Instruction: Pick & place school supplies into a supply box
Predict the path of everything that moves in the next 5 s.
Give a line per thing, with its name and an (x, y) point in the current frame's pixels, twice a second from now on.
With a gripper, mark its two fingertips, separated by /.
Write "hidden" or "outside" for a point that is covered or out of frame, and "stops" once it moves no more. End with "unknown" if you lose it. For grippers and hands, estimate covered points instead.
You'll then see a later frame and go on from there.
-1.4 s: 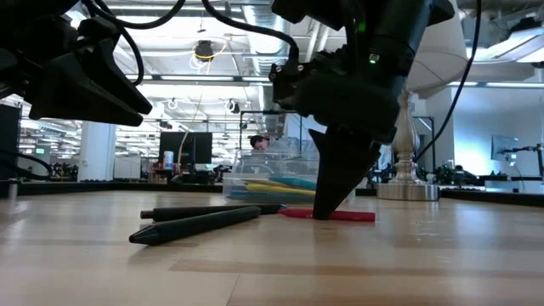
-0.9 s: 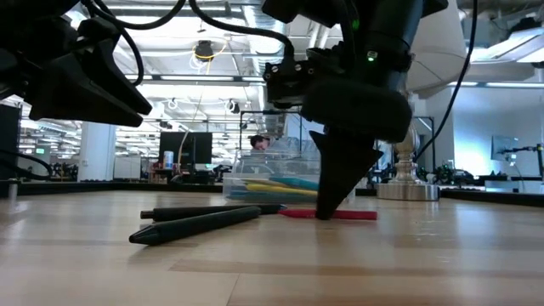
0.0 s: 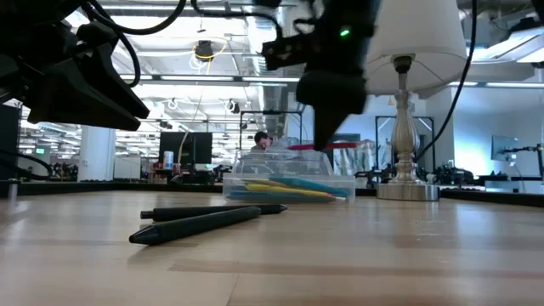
red pen: (322, 146) (313, 164) (303, 182) (299, 189) stops
robot's left gripper: (148, 115)/(139, 126) (146, 117)/(138, 128) (145, 120)/(136, 131) (144, 121)/(136, 130) (151, 112)/(145, 120) (200, 123)/(196, 122) (245, 116)/(238, 116) (227, 137)/(224, 137) (227, 178)/(224, 181) (230, 212)/(227, 218) (222, 221)/(222, 224)
robot's right gripper: (320, 149)/(320, 149) (299, 162)/(299, 162) (294, 167)/(296, 164) (284, 126)/(287, 122) (324, 62)/(322, 66) (399, 27)/(386, 36) (430, 8)/(410, 18) (442, 0)/(419, 12) outside/(423, 9) stops

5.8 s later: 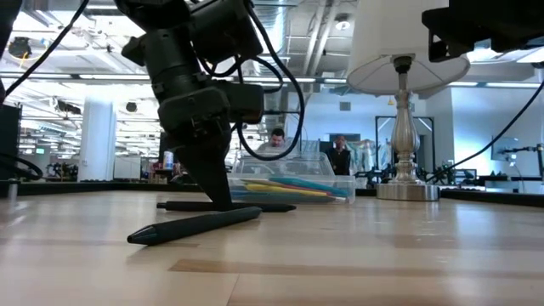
black pen: (227, 207) (225, 207) (210, 206) (167, 205) (163, 205) (163, 205) (192, 176) (254, 144) (285, 142) (276, 184) (280, 193)
robot's left gripper: (202, 230)/(202, 231) (197, 232)/(197, 232) (181, 229)/(179, 229) (149, 216)/(147, 217) (148, 215)/(146, 216) (152, 212)/(150, 213) (188, 177)/(187, 178) (250, 143)/(250, 144) (284, 140)/(285, 141) (271, 151)/(274, 153) (264, 134)/(266, 137)
robot's right gripper: (448, 5)/(424, 18) (449, 11)/(424, 23) (449, 14)/(424, 27) (449, 15)/(425, 28) (449, 15)/(425, 28) (449, 15)/(425, 28) (449, 17)/(425, 30) (449, 17)/(425, 30) (450, 22)/(425, 35) stops

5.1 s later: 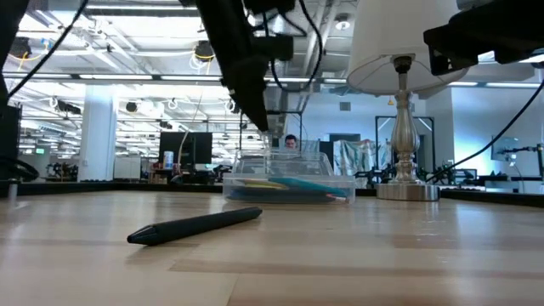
black pen: (195, 225) (195, 225) (195, 225) (195, 225) (198, 225) (211, 223) (244, 219) (305, 217) (391, 214) (388, 213) (353, 186)
robot's left gripper: (263, 127)/(264, 129) (206, 107)/(203, 110) (153, 94)/(149, 94) (128, 77)/(120, 77) (121, 69)/(114, 69) (121, 69)/(114, 69) (121, 73)/(113, 74) (120, 77)/(112, 78) stops
robot's right gripper: (450, 26)/(426, 38) (401, 29)/(383, 39) (274, 51)/(257, 59) (207, 144)/(193, 146) (209, 213)/(195, 208) (228, 232)/(221, 229) (252, 248)/(250, 247) (305, 235)/(304, 235) (393, 219)/(391, 218) (386, 217)/(385, 217) (361, 199)/(360, 198)

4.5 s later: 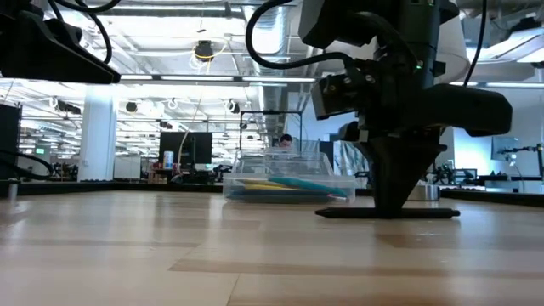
black pen: (280, 194) (280, 194) (280, 194) (280, 194) (280, 194) (280, 194) (282, 194) (289, 197) (299, 202) (309, 207) (313, 208)
black pen: (388, 213) (350, 184) (327, 180) (308, 183) (304, 186) (306, 187) (308, 187) (320, 188) (335, 190) (345, 192) (348, 193)
clear plastic supply box: (289, 178) (289, 178) (289, 178) (289, 178) (289, 178) (289, 178) (290, 179) (296, 180) (301, 180) (306, 181) (308, 182)
robot's left gripper: (119, 78)/(112, 79) (119, 79)/(112, 80) (119, 79)/(112, 80) (119, 81)/(111, 82) (119, 81)/(111, 82) (118, 85)/(110, 87) (118, 85)/(110, 87) (118, 85)/(110, 87) (119, 83)/(113, 85) (131, 112)/(129, 114) (146, 137)/(150, 139)
robot's right gripper: (386, 217)/(384, 217) (358, 196)/(357, 195) (301, 152)/(301, 151) (290, 160)/(290, 157) (282, 170)/(281, 165) (267, 175)/(268, 170) (276, 183)/(275, 179) (284, 187)/(280, 185) (297, 190)/(289, 187) (304, 176)/(295, 169) (318, 137)/(315, 132)

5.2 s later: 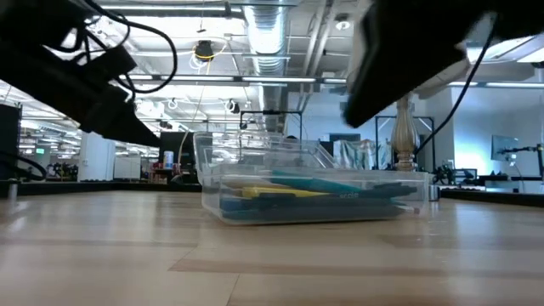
black pen: (313, 208) (313, 208) (314, 208) (310, 209) (306, 209) (300, 210) (288, 209) (276, 208) (270, 206) stops
black pen: (348, 193) (348, 193) (349, 193) (337, 194) (324, 195) (311, 197) (295, 197) (279, 198) (271, 198) stops
clear plastic supply box: (308, 182) (308, 182) (308, 182) (289, 175) (269, 169) (252, 163) (239, 159) (226, 156) (221, 167) (221, 180) (230, 184)
robot's left gripper: (156, 140)/(161, 142) (165, 146)/(169, 149) (183, 147)/(185, 149) (197, 144)/(196, 143) (199, 137)/(194, 135) (197, 121)/(188, 118) (188, 98)/(174, 92) (219, 124)/(208, 121) (232, 129)/(222, 126) (232, 153)/(224, 152) (234, 162)/(226, 161)
robot's right gripper: (346, 126)/(343, 121) (397, 174)/(396, 167) (408, 207)/(413, 201) (408, 216)/(413, 208) (382, 212)/(386, 203) (354, 210)/(358, 202) (316, 207)/(319, 199) (295, 205)/(298, 198) (304, 204)/(306, 196) (316, 182)/(319, 177) (301, 181)/(304, 177)

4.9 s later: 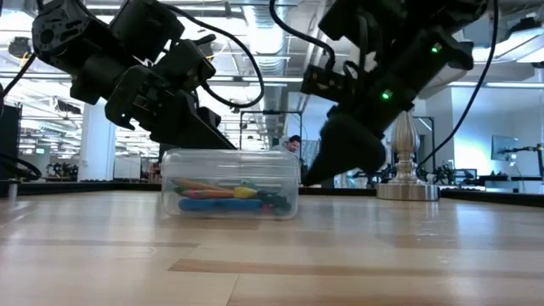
black pen: (271, 204) (271, 204) (271, 204) (271, 204) (271, 204) (271, 204) (271, 204) (268, 204) (262, 204) (257, 203) (265, 202)
black pen: (270, 198) (270, 198) (270, 198) (270, 198) (270, 198) (270, 198) (270, 198) (267, 198) (262, 198) (257, 197) (264, 197)
clear plastic supply box: (230, 184) (230, 184) (230, 184) (230, 184) (230, 184) (230, 184) (230, 184) (227, 184) (220, 184) (218, 184) (227, 184)
robot's left gripper: (234, 161)/(227, 160) (233, 163)/(226, 162) (233, 164)/(225, 162) (233, 163)/(226, 161) (234, 161)/(227, 160) (236, 159)/(229, 157) (236, 158)/(229, 157) (236, 159)/(229, 157) (237, 158)/(230, 156) (244, 169)/(239, 168) (252, 160)/(250, 159)
robot's right gripper: (304, 184)/(307, 179) (303, 184)/(305, 179) (306, 186)/(306, 181) (312, 190)/(313, 184) (306, 161)/(308, 158) (303, 159)/(304, 156) (300, 171)/(302, 167) (299, 172)/(301, 169) (291, 169)/(293, 166) (295, 197)/(297, 192) (309, 191)/(311, 186)

